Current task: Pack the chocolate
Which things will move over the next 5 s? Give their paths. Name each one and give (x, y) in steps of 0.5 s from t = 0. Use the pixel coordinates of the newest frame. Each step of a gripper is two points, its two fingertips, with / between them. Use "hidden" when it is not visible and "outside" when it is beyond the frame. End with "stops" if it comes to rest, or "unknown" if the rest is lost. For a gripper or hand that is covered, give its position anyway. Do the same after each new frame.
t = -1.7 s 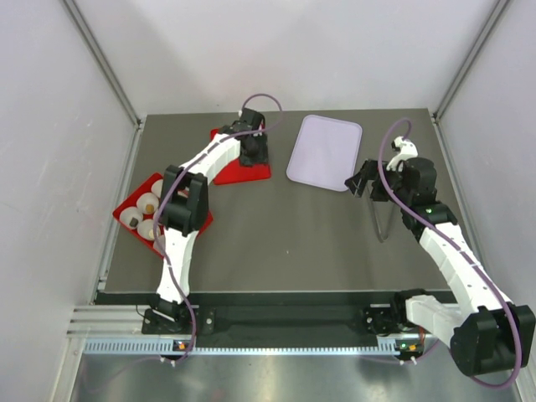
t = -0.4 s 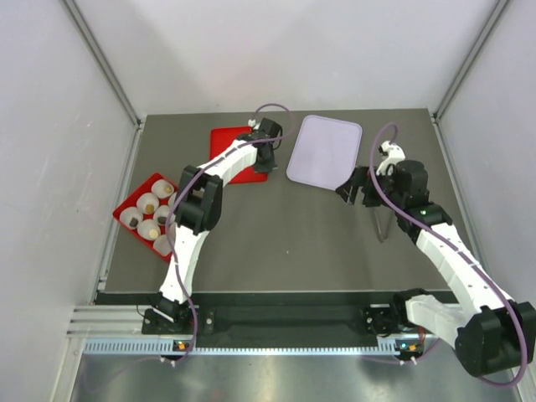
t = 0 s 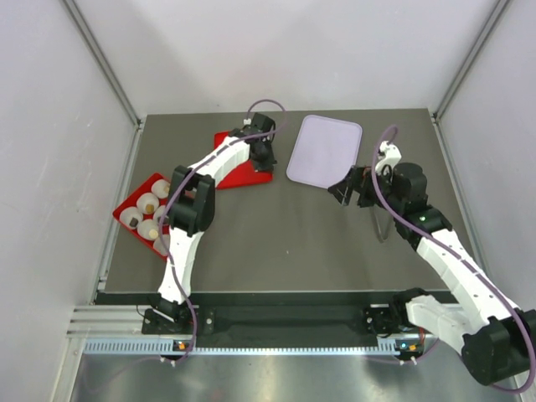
red square lid: (243, 158) (248, 151) (253, 149) (253, 149) (253, 148) (255, 152) (274, 165) (298, 173) (312, 177) (304, 179) (298, 181)
robot's left gripper: (271, 172)/(271, 172) (270, 157)/(270, 157) (273, 149)/(273, 149) (272, 145)/(272, 145) (270, 142)/(270, 142) (270, 144)/(271, 143) (260, 148)/(273, 132) (246, 162)/(262, 147) (167, 199)/(185, 178) (125, 221)/(139, 195) (128, 253)/(136, 233)
robot's right gripper: (330, 188)/(353, 186) (297, 192)/(318, 186) (268, 180)/(291, 170) (254, 162)/(278, 157) (258, 161)/(268, 159) (266, 162)/(268, 161) (287, 173)/(289, 173) (316, 178)/(318, 178) (333, 189)/(335, 189) (321, 188)/(323, 188) (317, 190)/(319, 190)

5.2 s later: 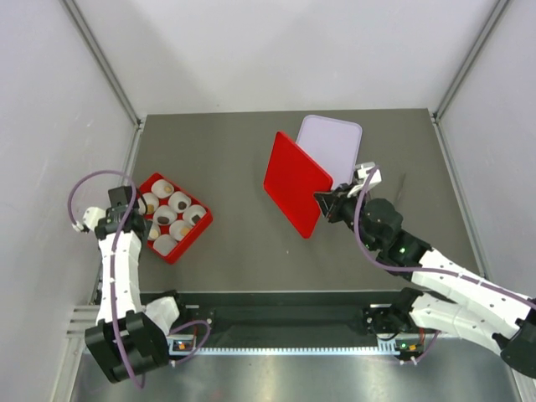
red square lid: (297, 184) (294, 186) (295, 186) (295, 187) (293, 192) (280, 191) (260, 177) (242, 157) (233, 154) (225, 157) (211, 165)
red box of chocolates in paper cups: (162, 218) (162, 218) (162, 218) (162, 218) (163, 217) (167, 213) (176, 212) (183, 210) stops
robot's left gripper: (134, 254)/(141, 235) (141, 253)/(148, 235) (139, 254)/(146, 236) (147, 257)/(151, 244) (155, 251)/(157, 247) (164, 245)/(164, 245) (176, 242)/(176, 242) (174, 239)/(183, 224) (167, 174)/(175, 152) (193, 165)/(192, 144) (197, 169)/(197, 150)
robot's right gripper: (316, 192)/(318, 191) (312, 191)/(314, 191) (313, 192)/(316, 191) (314, 192)/(316, 192) (311, 195)/(313, 195) (295, 193)/(297, 193) (281, 179)/(283, 178) (267, 171)/(269, 170) (241, 166)/(243, 164) (236, 170)/(237, 168) (219, 186)/(220, 184)

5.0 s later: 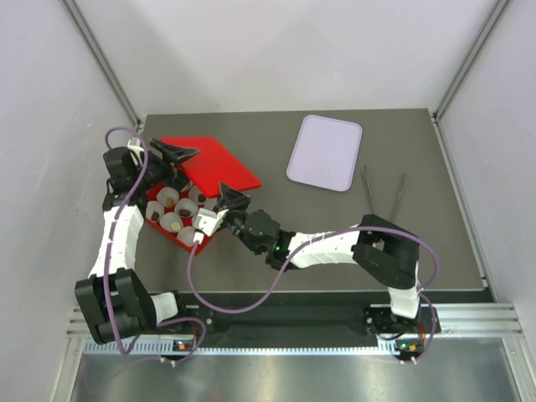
red square lid: (209, 166) (211, 168) (212, 161) (212, 148) (212, 148) (209, 154) (195, 164) (182, 193) (179, 204) stops
robot's left gripper: (197, 169)/(197, 150) (197, 165)/(197, 163) (197, 157)/(197, 155) (196, 147)/(196, 145) (197, 148)/(197, 147) (191, 168)/(194, 158) (149, 206)/(158, 187) (128, 194)/(139, 176) (141, 198)/(150, 181) (146, 201)/(155, 186) (145, 202)/(154, 187)
robot's right gripper: (219, 186)/(220, 184) (216, 194)/(224, 180) (229, 236)/(242, 207) (273, 166)/(281, 167) (264, 150)/(262, 159) (253, 160)/(253, 161) (243, 162)/(243, 163) (217, 185)/(217, 186) (213, 195)/(213, 195) stops

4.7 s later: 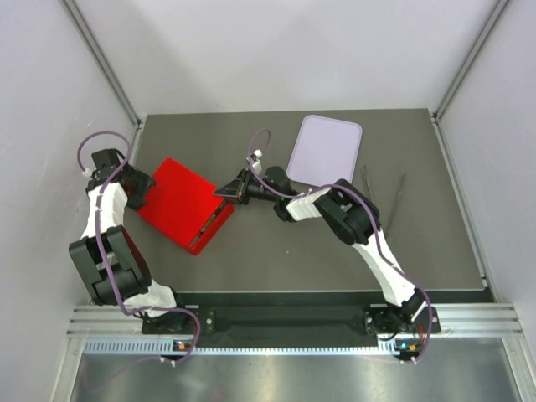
robot's left gripper: (146, 202)/(155, 186) (143, 203)/(153, 188) (144, 204)/(153, 189) (143, 203)/(152, 188) (148, 204)/(156, 190) (149, 205)/(158, 191) (150, 204)/(157, 191) (150, 204)/(158, 191) (155, 204)/(162, 190) (159, 204)/(166, 190) (134, 192)/(143, 180)
robot's right gripper: (214, 193)/(214, 194) (218, 200)/(219, 201) (219, 195)/(219, 195) (217, 193)/(217, 193) (217, 195)/(217, 196) (216, 194)/(216, 195) (218, 194)/(220, 196) (237, 184)/(241, 188) (230, 185)/(239, 188) (226, 198)/(238, 201) (222, 201)/(234, 205)

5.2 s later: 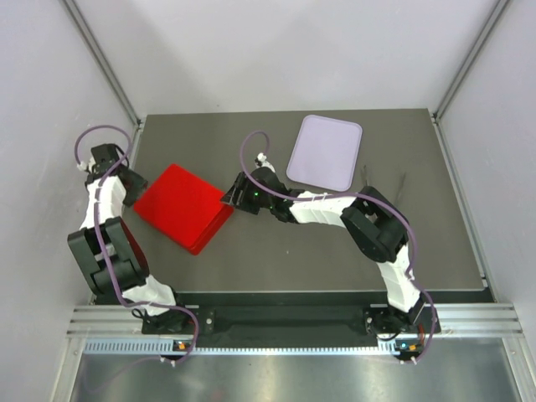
robot's left gripper: (136, 199)/(144, 189) (148, 204)/(154, 196) (161, 207)/(167, 199) (146, 189)/(153, 181) (141, 175)/(142, 174) (148, 189)/(148, 189) (148, 191)/(148, 191) (149, 193)/(149, 193) (149, 194)/(149, 194) (149, 194)/(149, 194) (150, 188)/(150, 188)
robot's right gripper: (222, 200)/(234, 205) (223, 200)/(234, 204) (227, 202)/(230, 203) (227, 201)/(230, 202) (228, 202)/(233, 203) (231, 204)/(239, 207) (216, 211)/(223, 214) (211, 211)/(216, 215) (216, 210)/(224, 215) (221, 214)/(230, 219) (218, 216)/(219, 217)

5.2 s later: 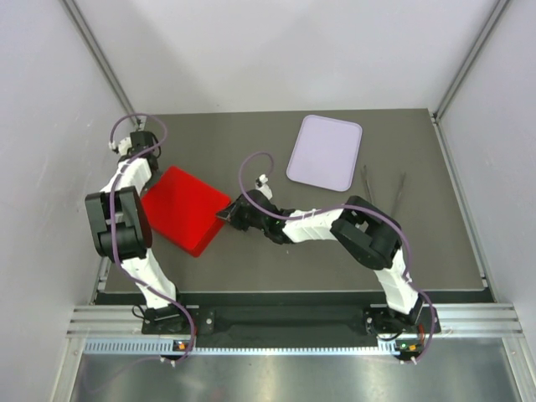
red square lid: (184, 209) (184, 209) (183, 209) (182, 210) (183, 210) (185, 209) (182, 213) (176, 221) stops
red box of chocolates in paper cups: (185, 213) (185, 213) (184, 213) (184, 214) (185, 214) (186, 214) (183, 217) (177, 226) stops
robot's left gripper: (150, 187)/(150, 187) (162, 174)/(162, 174) (173, 174)/(173, 174) (160, 183)/(160, 183) (155, 192)/(155, 192) (218, 177)/(221, 177) (221, 198)/(223, 197) (192, 186)/(193, 186) (141, 202)/(141, 202) (155, 186)/(160, 183) (218, 189)/(243, 187)
robot's right gripper: (218, 216)/(220, 217) (218, 215)/(220, 216) (229, 213)/(236, 215) (194, 229)/(194, 229) (194, 225)/(195, 225) (249, 197)/(273, 194) (273, 205)/(299, 202) (275, 205)/(300, 202) (278, 206)/(303, 202) (281, 208)/(306, 203) (299, 207)/(327, 205)

